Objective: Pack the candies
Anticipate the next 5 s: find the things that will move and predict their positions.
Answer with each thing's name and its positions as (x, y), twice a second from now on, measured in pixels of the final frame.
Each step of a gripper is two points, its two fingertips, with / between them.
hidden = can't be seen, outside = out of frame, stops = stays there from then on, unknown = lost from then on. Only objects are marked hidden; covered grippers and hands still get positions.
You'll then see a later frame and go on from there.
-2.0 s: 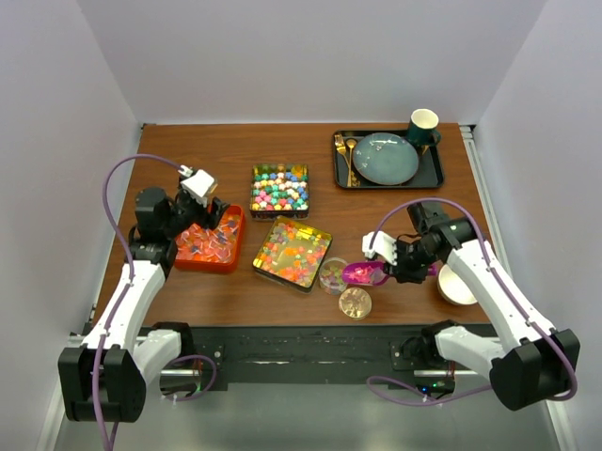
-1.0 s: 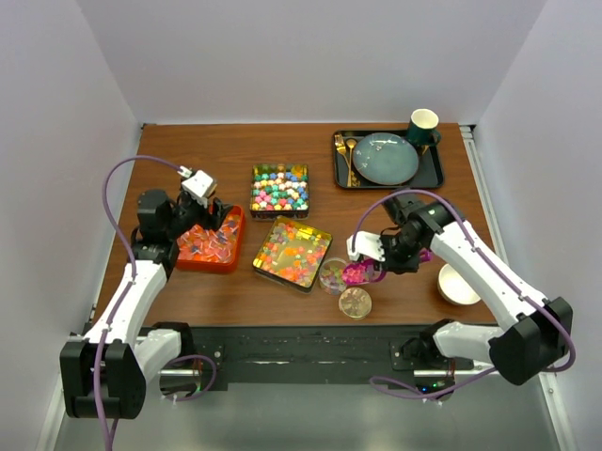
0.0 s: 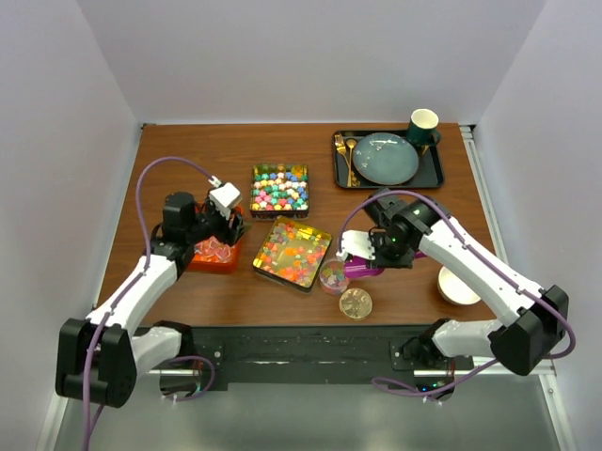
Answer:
magenta plastic scoop: (376, 263) (376, 250) (375, 242) (372, 236) (366, 224) (356, 207) stops
tin of multicoloured star candies: (279, 191) (279, 191) (282, 184) (286, 173) (286, 163) stops
gold tin of gummy candies: (293, 254) (293, 254) (293, 254) (293, 254) (293, 254) (293, 254) (293, 254) (293, 254) (291, 254) (280, 264) (280, 264)
robot's left gripper: (236, 211)/(250, 225) (252, 195)/(262, 207) (255, 203)/(263, 215) (269, 180)/(276, 189) (250, 174)/(263, 186) (233, 216)/(246, 226) (249, 222)/(260, 232) (255, 227)/(266, 236) (263, 238)/(265, 239) (245, 246)/(256, 249) (278, 169)/(287, 179)
robot's right gripper: (397, 266)/(396, 257) (393, 255)/(394, 246) (394, 246)/(395, 238) (389, 244)/(390, 236) (381, 228)/(383, 220) (370, 215)/(372, 207) stops

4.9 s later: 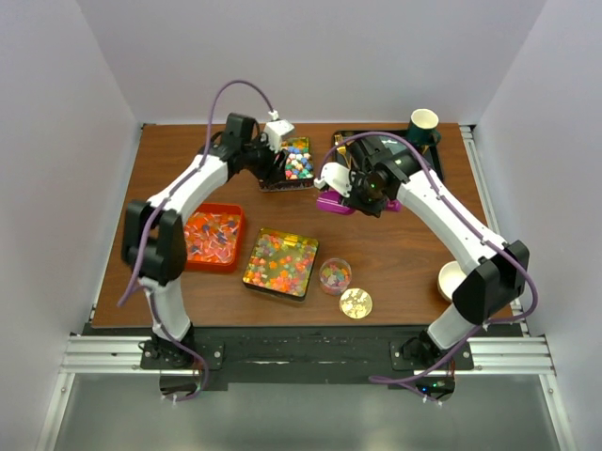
magenta plastic scoop: (353, 204) (356, 208) (357, 209) (357, 209) (357, 205) (348, 199) (333, 197) (317, 197) (301, 197) (299, 201) (297, 205)
tin of multicoloured star candies: (286, 163) (286, 163) (285, 172) (281, 192) (283, 202) stops
robot's left gripper: (274, 169)/(285, 178) (282, 175)/(292, 183) (282, 188)/(289, 196) (276, 222)/(279, 228) (281, 227)/(282, 231) (282, 189)/(287, 209) (267, 184)/(273, 189) (275, 190)/(277, 191) (277, 193)/(277, 193) (277, 197)/(278, 197) (276, 202)/(276, 202)
robot's right gripper: (368, 212)/(370, 204) (372, 216)/(374, 209) (372, 216)/(374, 208) (372, 216)/(374, 208) (371, 210)/(373, 203) (367, 206)/(369, 198) (333, 205)/(335, 197) (317, 205)/(318, 197) (316, 208)/(319, 190) (323, 210)/(324, 198) (320, 213)/(320, 205)

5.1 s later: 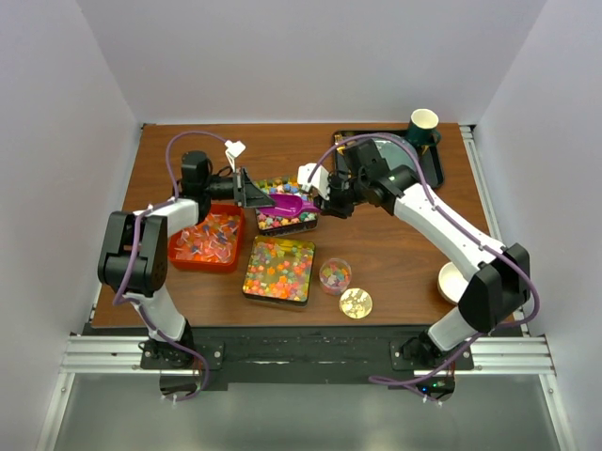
magenta plastic scoop: (297, 206) (297, 206) (300, 206) (303, 193) (310, 183) hidden hidden hidden hidden hidden (295, 216)
robot's left gripper: (276, 202)/(276, 202) (276, 202)/(276, 202) (278, 202)/(278, 202) (239, 190)/(249, 195) (214, 209)/(226, 213) (229, 228)/(233, 229) (240, 228)/(244, 228) (250, 223)/(252, 223) (252, 221)/(255, 221) (253, 219)/(256, 219) (251, 216)/(255, 215)
robot's right gripper: (320, 214)/(320, 205) (320, 214)/(320, 206) (314, 217)/(315, 209) (319, 195)/(318, 188) (331, 173)/(328, 166) (325, 173)/(321, 167) (320, 184)/(316, 178) (319, 188)/(315, 183) (315, 190)/(311, 184) (309, 205)/(304, 199) (306, 208)/(302, 202)

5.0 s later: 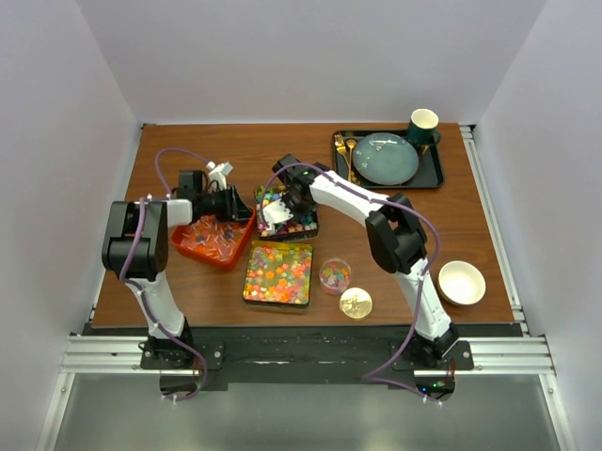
magenta plastic scoop: (294, 216) (296, 214) (305, 212) (306, 212) (306, 212) (309, 213) (314, 214) (319, 216) (325, 212) (330, 210) (353, 243)
tin of multicoloured star candies: (287, 212) (288, 212) (294, 213) (298, 213) (301, 211) (305, 211) (310, 213) (314, 214) stops
robot's left gripper: (251, 216)/(255, 215) (250, 209)/(255, 210) (237, 212)/(244, 214) (236, 206)/(242, 209) stops
robot's right gripper: (306, 208)/(302, 202) (307, 213)/(304, 207) (312, 217)/(310, 211) (313, 222)/(312, 215) (315, 222)/(316, 216) (322, 218)/(323, 212) (328, 227)/(330, 221) (328, 226)/(331, 220) (333, 221)/(336, 215) (340, 224)/(343, 217) (373, 259)/(374, 251)

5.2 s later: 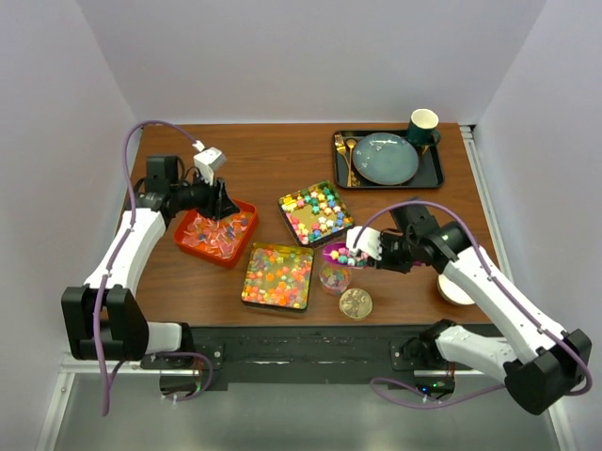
magenta plastic scoop: (362, 256) (373, 263) (371, 262) (367, 262) (371, 251) (372, 232) (370, 210) (370, 187) (368, 177) (367, 177) (363, 183)
tin of multicoloured star candies: (316, 214) (316, 214) (316, 214) (316, 214) (316, 214) (316, 214) (316, 214) (316, 214) (322, 215) (333, 216) (337, 216)
red tray of lollipops: (215, 230) (215, 230) (215, 230) (215, 230) (215, 230) (215, 230) (218, 228) (238, 215) (254, 214) (267, 215) (271, 215)
robot's left gripper: (231, 204)/(239, 209) (225, 200)/(233, 205) (225, 203)/(233, 208) (226, 204)/(234, 209) (227, 206)/(236, 211) (244, 219)/(251, 223) (253, 223)/(255, 225) (265, 224)/(265, 225) (276, 235)/(276, 235) (289, 236)/(289, 238) (290, 199)/(294, 208)
robot's right gripper: (384, 265)/(384, 256) (398, 263)/(397, 255) (397, 263)/(395, 255) (396, 257)/(393, 249) (400, 252)/(398, 243) (400, 239)/(401, 230) (388, 214)/(389, 206) (397, 196)/(399, 188) (396, 185)/(398, 177) (395, 186)/(397, 178) (391, 189)/(394, 181)

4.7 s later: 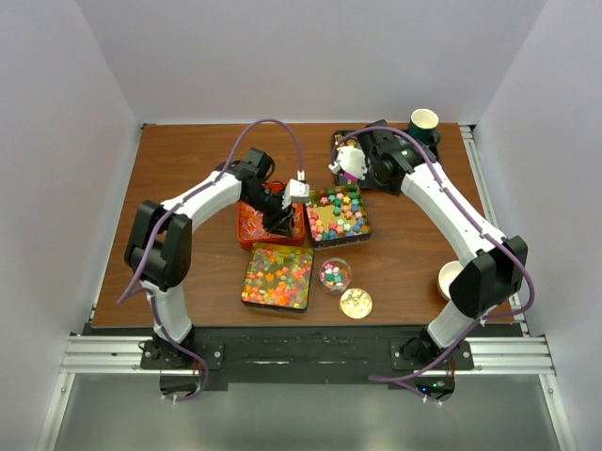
magenta plastic scoop: (367, 177) (359, 188) (337, 195) (330, 195) (331, 192) (331, 192) (327, 195) (315, 180) (305, 187) (296, 191) hidden
robot's left gripper: (294, 226)/(294, 236) (288, 177)/(292, 179) (302, 183)/(304, 182) (306, 187)/(307, 187) (306, 187)/(306, 187) (306, 189)/(306, 189) (303, 190)/(304, 190) (234, 177)/(246, 186) (227, 239)/(236, 254) (230, 241)/(237, 255) (240, 247)/(245, 259)
robot's right gripper: (395, 186)/(398, 178) (381, 197)/(384, 189) (358, 203)/(359, 195) (346, 198)/(347, 190) (351, 201)/(356, 184) (350, 209)/(354, 195) (349, 207)/(351, 199) (338, 169)/(337, 160) (325, 187)/(322, 180) (316, 179)/(313, 173) (302, 191)/(298, 185)

